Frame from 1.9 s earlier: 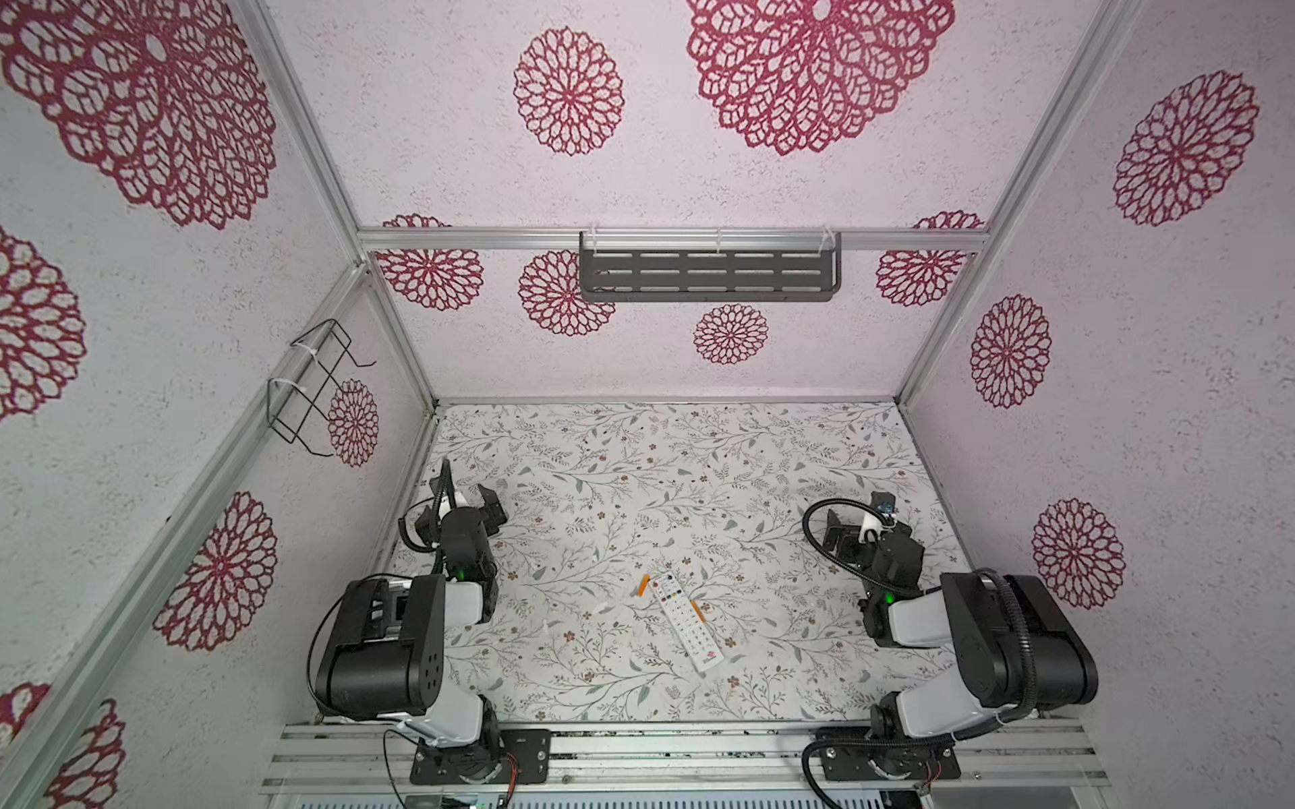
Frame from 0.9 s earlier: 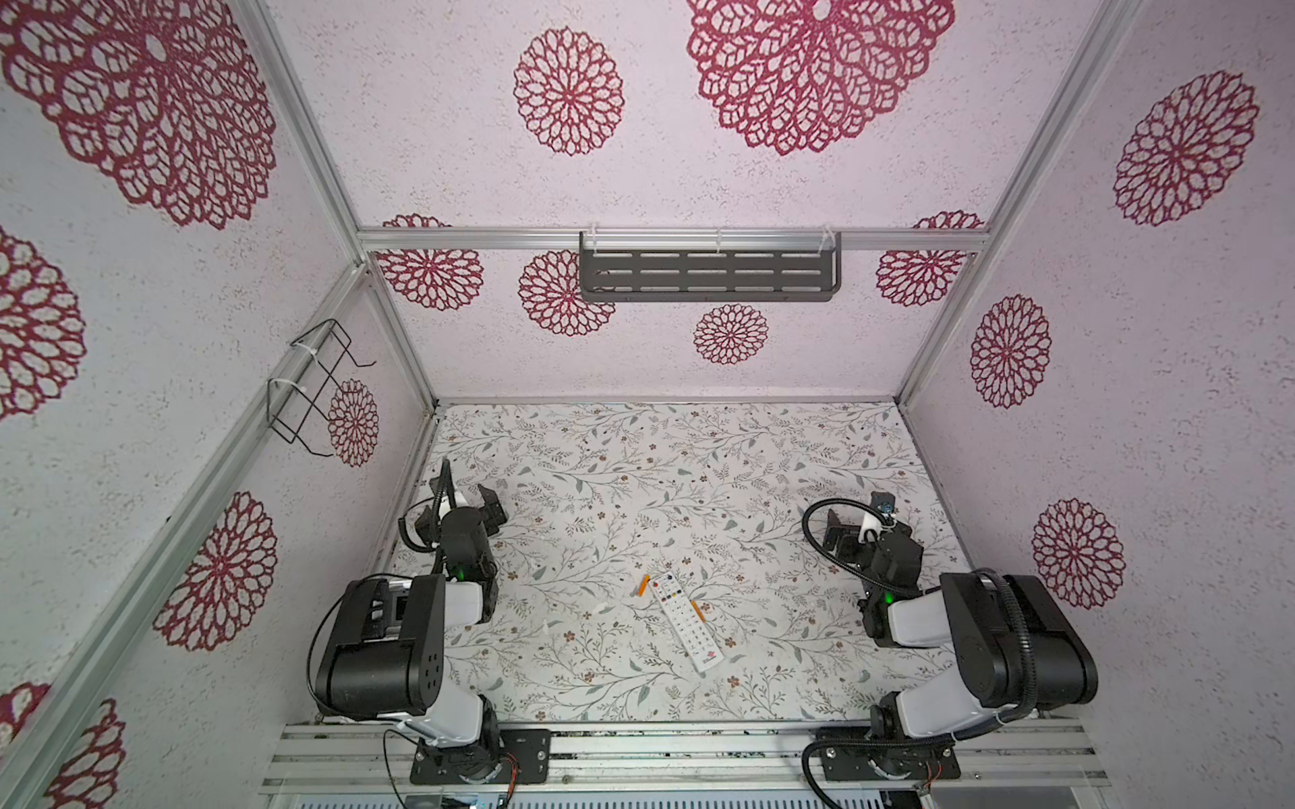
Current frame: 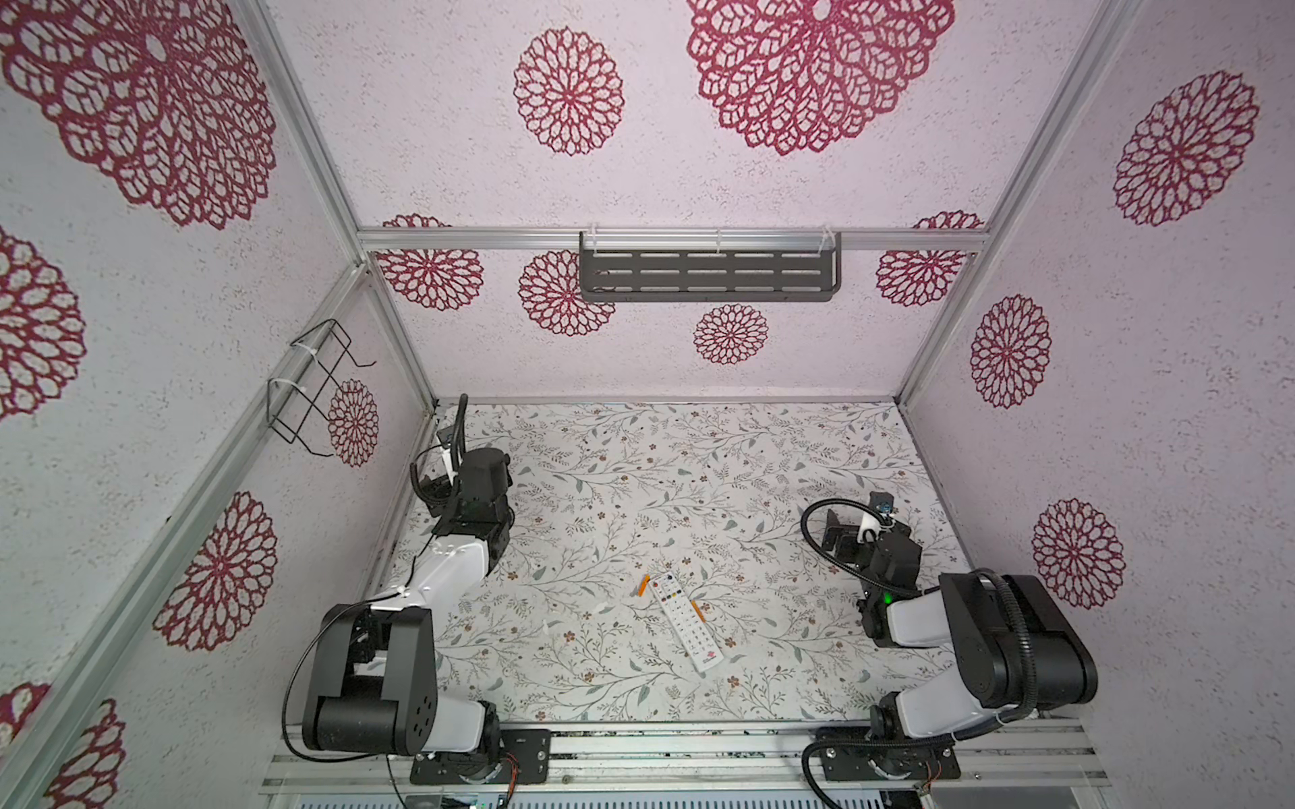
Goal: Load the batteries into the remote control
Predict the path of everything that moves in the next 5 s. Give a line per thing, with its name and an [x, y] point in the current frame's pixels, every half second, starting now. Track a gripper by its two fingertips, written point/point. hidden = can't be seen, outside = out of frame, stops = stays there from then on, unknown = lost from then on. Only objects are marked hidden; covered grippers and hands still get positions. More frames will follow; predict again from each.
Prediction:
white remote control: [688, 621] [688, 621] [688, 621] [688, 621] [688, 621] [689, 612] [686, 578] [682, 559] [679, 560] [668, 560] [635, 574]
orange battery: [643, 585] [643, 585] [643, 585] [643, 585] [643, 585] [616, 580] [570, 574] [553, 574] [555, 576] [559, 578] [571, 585]
robot's left gripper: [427, 480]/[478, 457] [467, 481]/[521, 462] [497, 513]/[553, 503] [512, 532]/[565, 525] [510, 531]/[563, 523] [514, 532]/[567, 523] [514, 536]/[562, 518] [521, 566]/[556, 535] [539, 560]/[571, 529] [567, 525]/[598, 510] [620, 530]/[638, 543]
robot's right gripper: [829, 512]/[880, 516] [792, 481]/[844, 475] [718, 575]/[763, 557] [688, 655]/[729, 623] [685, 665]/[719, 639] [692, 657]/[713, 641] [688, 610]/[711, 598] [700, 600]/[723, 588] [709, 598]/[733, 586] [681, 607]/[698, 594] [659, 618]/[664, 606]

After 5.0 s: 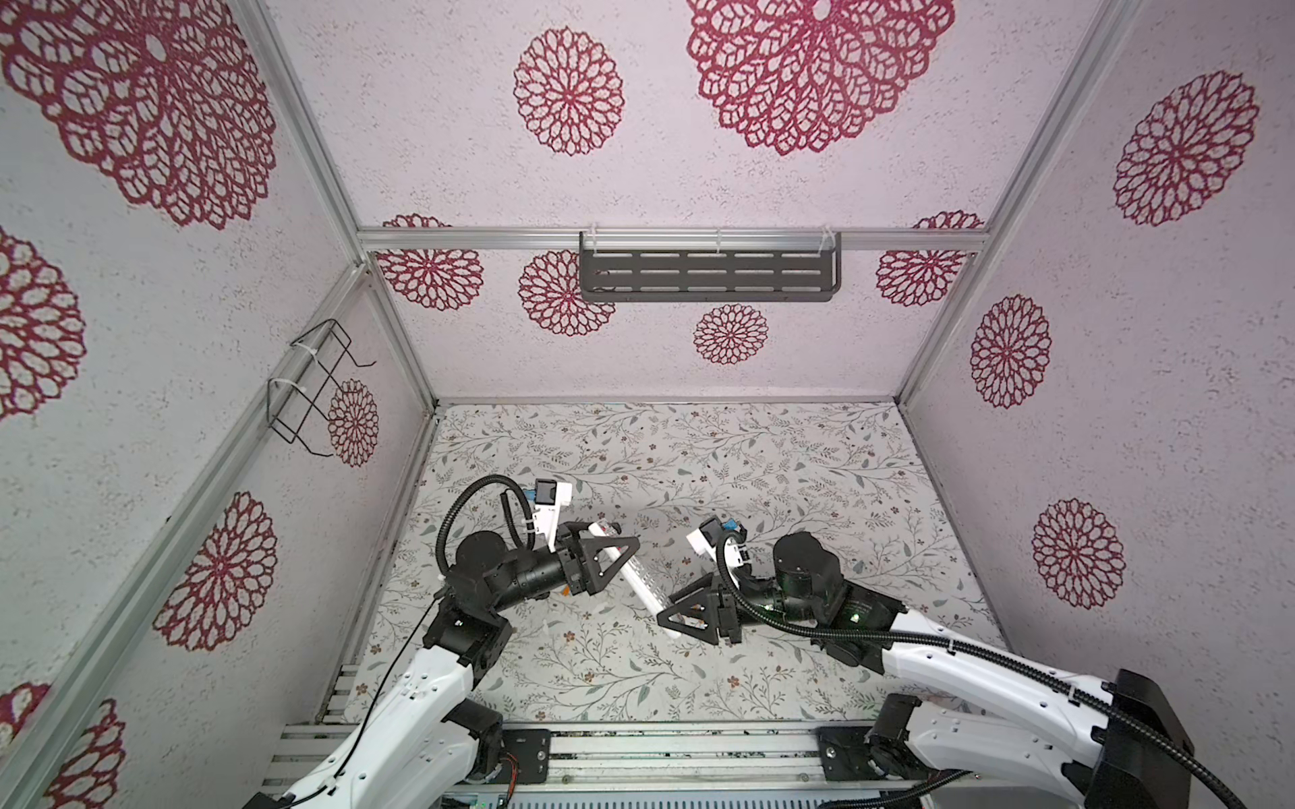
white remote control: [635, 574] [631, 562] [631, 554] [617, 545] [620, 551] [647, 578] [664, 595] [666, 595] [666, 595] hidden hidden
robot's left gripper: [620, 530]/[638, 543] [632, 529]/[639, 545] [634, 529]/[640, 538] [604, 506]/[622, 506] [599, 522]/[617, 521] [606, 520]/[637, 527] [606, 509]/[638, 516] [572, 518]/[609, 517] [557, 527]/[596, 524] stops
robot's right gripper: [659, 618]/[664, 606] [652, 603]/[651, 596] [648, 603]/[653, 589] [623, 593]/[656, 560] [615, 580]/[632, 563] [645, 553]/[655, 545] [668, 568]/[676, 562] [655, 619]/[684, 600] [646, 613]/[680, 592] [645, 614]/[667, 598] [641, 612]/[662, 598]

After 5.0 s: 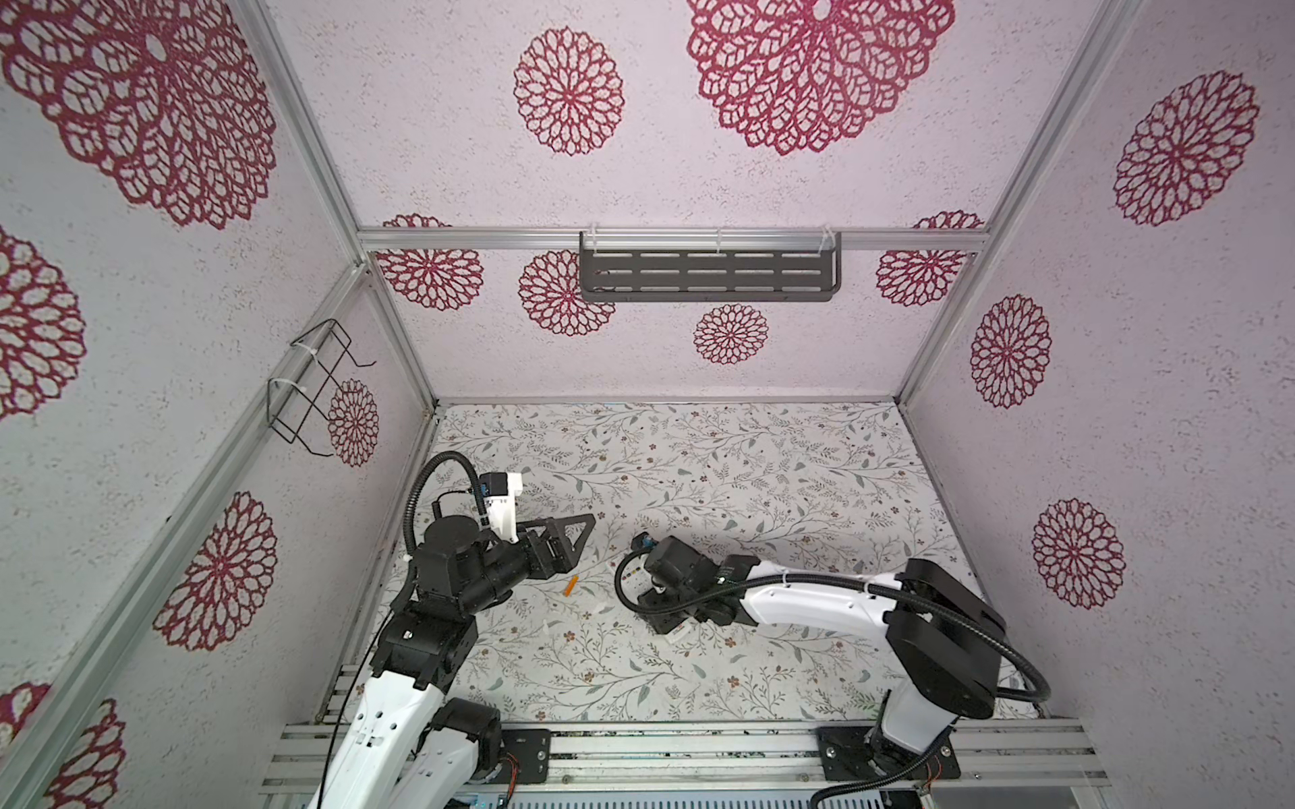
white remote control: hidden hidden [673, 529] [670, 538] [667, 541] [666, 542] [656, 530] [645, 528] [644, 529] [646, 525] [652, 516]
robot's left gripper: [556, 523]/[593, 519] [576, 516]/[604, 524] [618, 514]/[637, 534] [635, 495]/[652, 517] [653, 490]/[666, 510] [658, 497]/[664, 508] [647, 495]/[660, 504] [626, 491]/[646, 492] [620, 495]/[641, 495] [618, 497]/[654, 502] [638, 492]/[668, 507]
robot's right gripper: [641, 612]/[662, 598] [649, 568]/[664, 557] [673, 545]/[673, 533] [670, 552]/[668, 543] [666, 556]/[662, 547] [666, 561]/[660, 549] [664, 566]/[672, 543] [652, 578]/[676, 544] [642, 568]/[651, 556] [655, 552]/[661, 546] [663, 563]/[665, 560]

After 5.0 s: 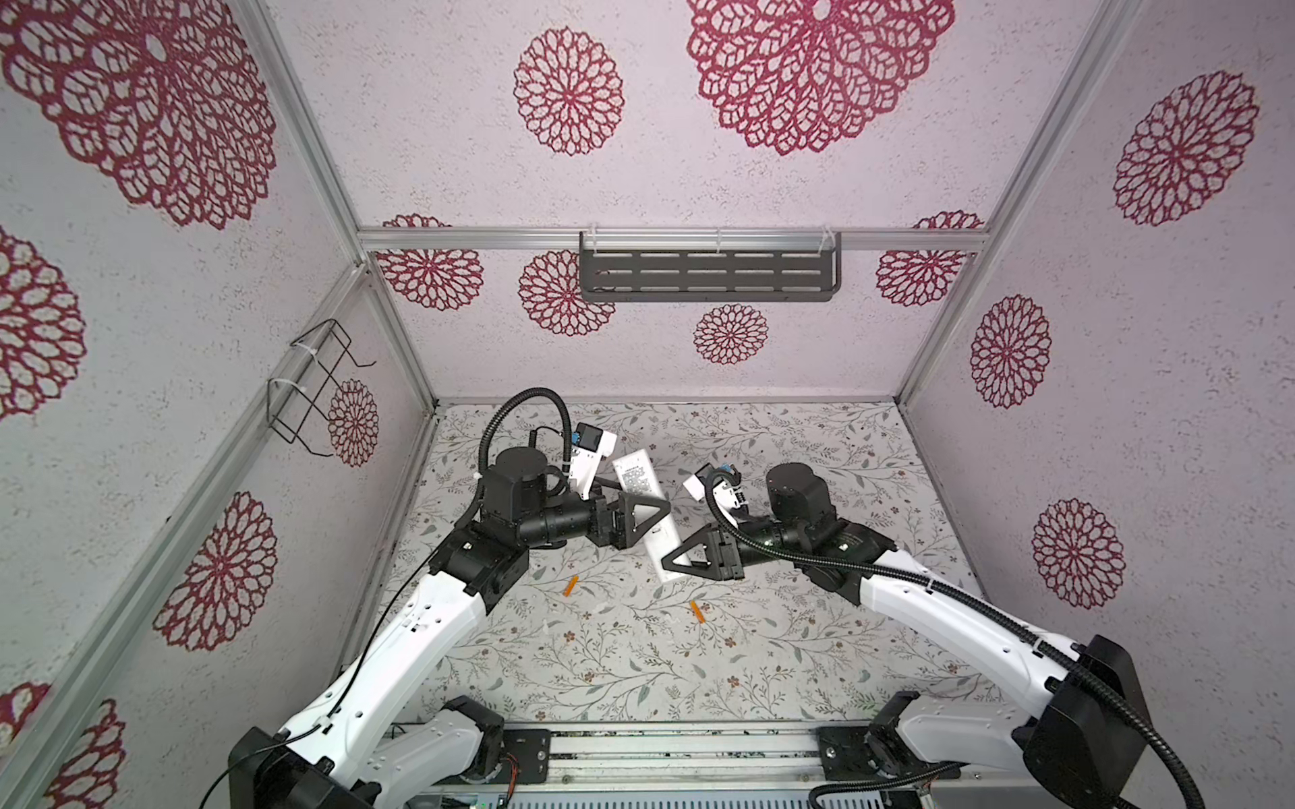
white remote control: [652, 516] [653, 521] [655, 529] [657, 540] [628, 529] [582, 530] [559, 533] [553, 534] stops
robot's left gripper: [638, 492]/[668, 507] [657, 499]/[671, 516] [656, 514]/[662, 523] [654, 514]/[661, 523] [635, 510]/[640, 514] [566, 518]/[574, 519] [551, 516]/[559, 516] [550, 517]/[558, 517] [540, 520]/[548, 520] [539, 528]/[547, 527] [545, 531]/[554, 530]
robot's right gripper: [663, 563]/[665, 560] [669, 567]/[667, 563] [675, 578]/[672, 575] [679, 589]/[676, 587] [674, 580]/[674, 564] [640, 534]/[672, 529] [589, 540]/[625, 533] [574, 530]/[606, 527] [562, 536]/[597, 537] [563, 542]/[602, 543] [569, 546]/[611, 546]

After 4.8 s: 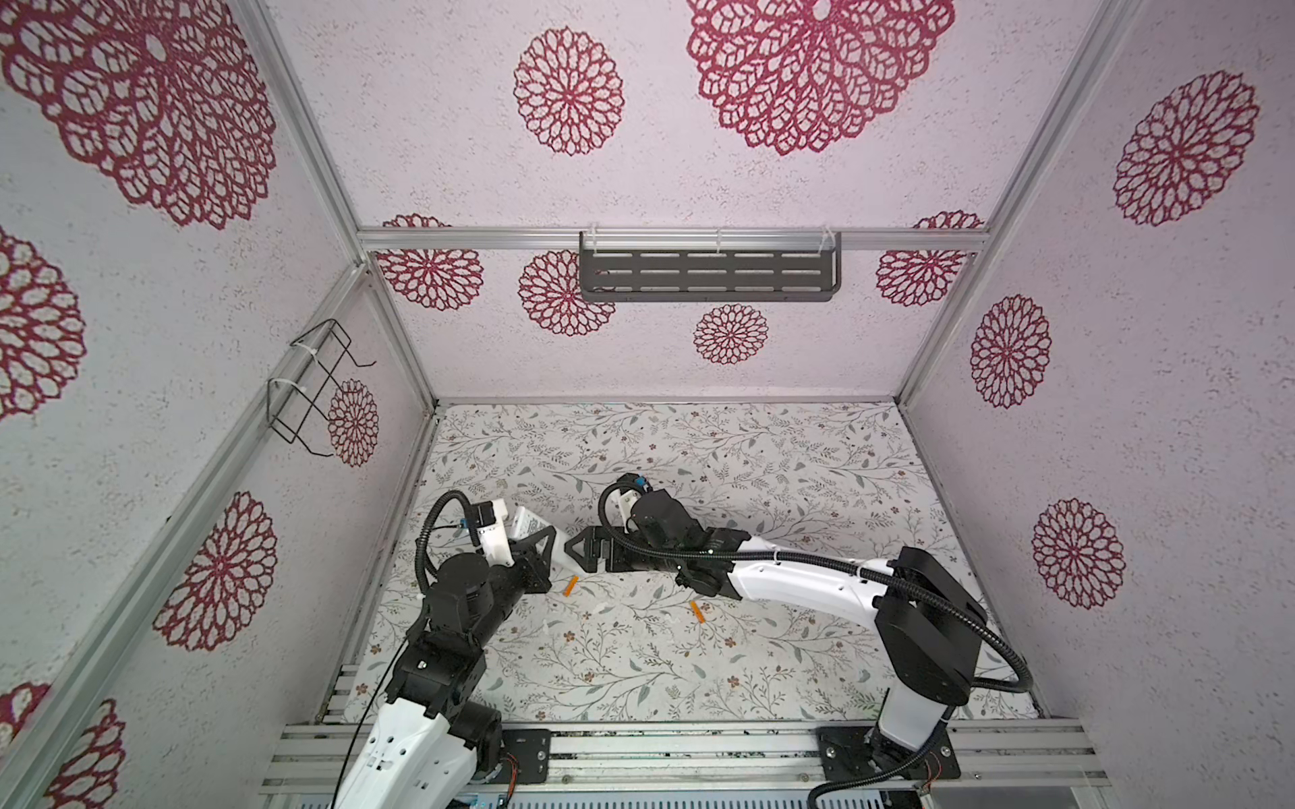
white remote control: [550, 540] [553, 540] [555, 540] [557, 540] [560, 538] [562, 535] [574, 531] [586, 528] stops
robot's left gripper: [545, 531]/[553, 530] [548, 532]/[556, 532] [548, 532]/[556, 531] [548, 531]/[557, 530] [552, 526]/[560, 525] [553, 520]/[561, 519] [565, 512]/[574, 511] [578, 515]/[587, 517] [585, 518]/[594, 520] stops
robot's right gripper: [569, 546]/[610, 546] [575, 549]/[616, 548] [577, 548]/[619, 545] [578, 547]/[620, 543] [580, 543]/[622, 535] [582, 540]/[624, 529] [598, 551]/[632, 526] [617, 573]/[636, 537] [599, 573]/[616, 536] stops

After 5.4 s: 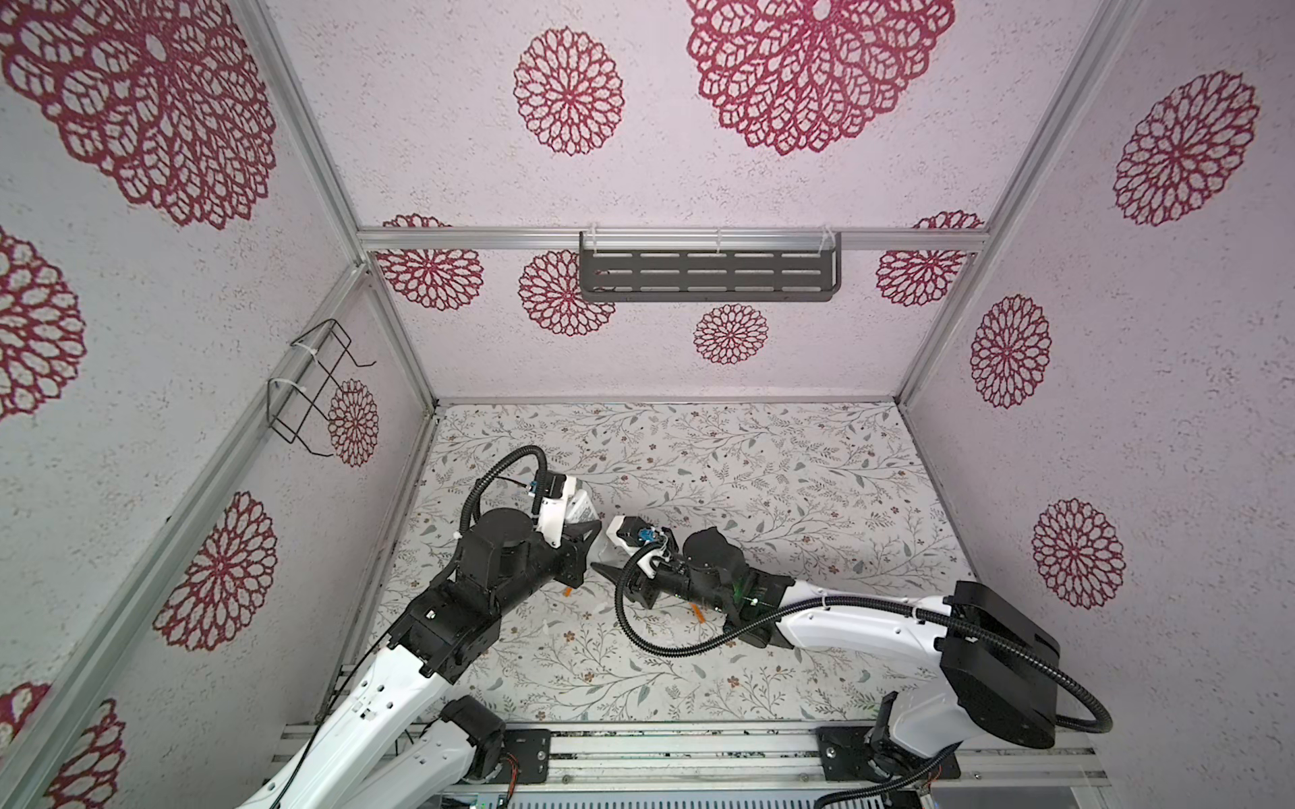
white remote control: [597, 528] [594, 528] [589, 526] [586, 526] [585, 526] [585, 526] [585, 526] [582, 526] [578, 526] stops
robot's right gripper: [592, 566]/[609, 536] [590, 564]/[607, 534] [588, 560]/[601, 536] [585, 556]/[595, 537] [586, 554]/[594, 539] [586, 553]/[593, 540] [587, 552]/[593, 541] [603, 543]/[621, 521] [594, 535]/[614, 511] stops

